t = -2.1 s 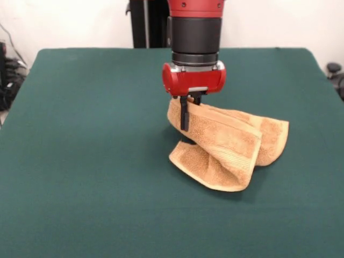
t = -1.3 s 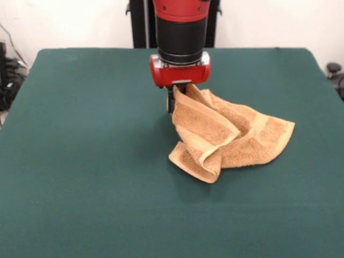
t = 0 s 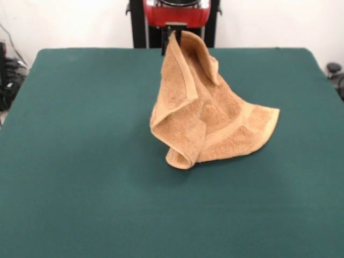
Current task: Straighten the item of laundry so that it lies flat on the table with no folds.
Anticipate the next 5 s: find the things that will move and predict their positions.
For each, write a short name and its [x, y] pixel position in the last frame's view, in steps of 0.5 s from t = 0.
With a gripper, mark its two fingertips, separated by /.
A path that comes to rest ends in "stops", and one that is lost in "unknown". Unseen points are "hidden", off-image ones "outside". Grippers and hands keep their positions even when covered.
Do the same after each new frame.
orange towel: [202, 109] [195, 102] [193, 102] [191, 106] [190, 108] [187, 108] [183, 110] [179, 110] [160, 112] [112, 114] [94, 122]
gripper: [174, 57]/[174, 57] [167, 45]/[167, 45] [165, 44]/[165, 44] [150, 63]/[150, 63] [143, 75]/[143, 75] [143, 84]/[143, 84] [132, 83]/[132, 83] [126, 85]/[126, 85] [112, 90]/[112, 90] [58, 78]/[58, 78] [31, 88]/[31, 88]

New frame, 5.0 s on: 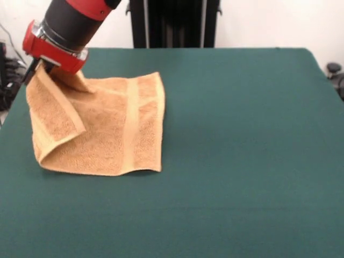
orange towel: [95, 121] [87, 128] [76, 129] [65, 130] [67, 131] [66, 131] [64, 131] [69, 131] [72, 131] [67, 127] [62, 122]
gripper: [30, 89]/[30, 89] [19, 97]/[19, 97] [3, 96]/[3, 96] outside [2, 100]/[2, 100] [0, 100]/[0, 100] outside outside [11, 95]/[11, 95] [8, 83]/[8, 83] [9, 73]/[9, 73]

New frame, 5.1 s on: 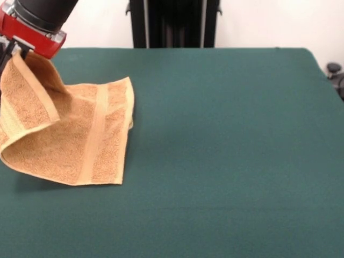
orange towel: [61, 121] [58, 116] [56, 110] [56, 109] [56, 109] [58, 109] [66, 110] [81, 110] [85, 109] [86, 108] [95, 109]
gripper: [9, 72]/[9, 72] [12, 59]/[12, 59] [15, 49]/[15, 49] [18, 48]/[18, 48] [19, 49]/[19, 49] [22, 50]/[22, 50] [46, 51]/[46, 51] [86, 49]/[86, 49] [82, 46]/[82, 46] [91, 47]/[91, 47] [116, 59]/[116, 59]

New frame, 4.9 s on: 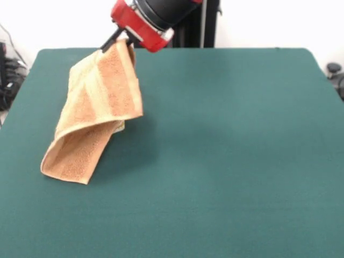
orange towel: [94, 109] [107, 109] [111, 110] [114, 109] [126, 108] [143, 108] [154, 112] [154, 112] [154, 112] [157, 113] [164, 112]
gripper: [109, 55]/[109, 55] [135, 68]/[135, 68] [142, 71]/[142, 71] [143, 68]/[143, 68] [155, 61]/[155, 61] [175, 62]/[175, 62] [190, 67]/[190, 67] [188, 70]/[188, 70] [186, 71]/[186, 71] [195, 73]/[195, 73] [203, 72]/[203, 72]

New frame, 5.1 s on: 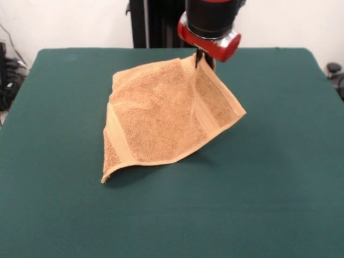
orange towel: [165, 112] [167, 110] [170, 109] [180, 110] [188, 113] [188, 113] [190, 113] [194, 112] [196, 112] [203, 112] [217, 112]
gripper: [204, 72]/[204, 72] [205, 67]/[205, 67] [205, 66]/[205, 66] [225, 65]/[225, 65] [233, 66]/[233, 66] [233, 65]/[233, 65] [235, 64]/[235, 64] [240, 61]/[240, 61] [240, 61]/[240, 61] [249, 60]/[249, 60] [271, 61]/[271, 61]

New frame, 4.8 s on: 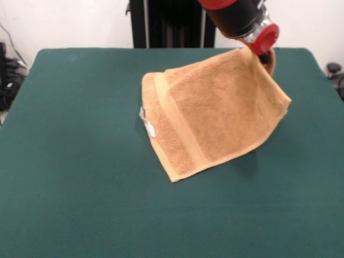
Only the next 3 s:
orange towel: [213, 111] [225, 113] [229, 113] [227, 113] stops
gripper: [265, 60]/[265, 60] [279, 61]/[279, 61] [279, 59]/[279, 59] [277, 58]/[277, 58] [274, 57]/[274, 57] [273, 58]/[273, 58] [279, 55]/[279, 55]

